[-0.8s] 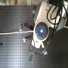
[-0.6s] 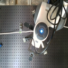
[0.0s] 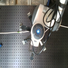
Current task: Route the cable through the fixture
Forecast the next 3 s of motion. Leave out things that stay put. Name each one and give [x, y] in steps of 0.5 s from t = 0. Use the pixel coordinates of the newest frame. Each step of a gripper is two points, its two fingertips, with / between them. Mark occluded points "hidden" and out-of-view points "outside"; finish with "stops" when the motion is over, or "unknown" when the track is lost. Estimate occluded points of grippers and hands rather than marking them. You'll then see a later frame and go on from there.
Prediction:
white cable: [35, 31] [34, 31] [34, 31] [34, 31] stops
robot's right gripper: [36, 33]/[36, 32] [34, 32]/[34, 31] [35, 32]/[35, 31] [33, 31]/[33, 30] [33, 31]/[32, 30] stops

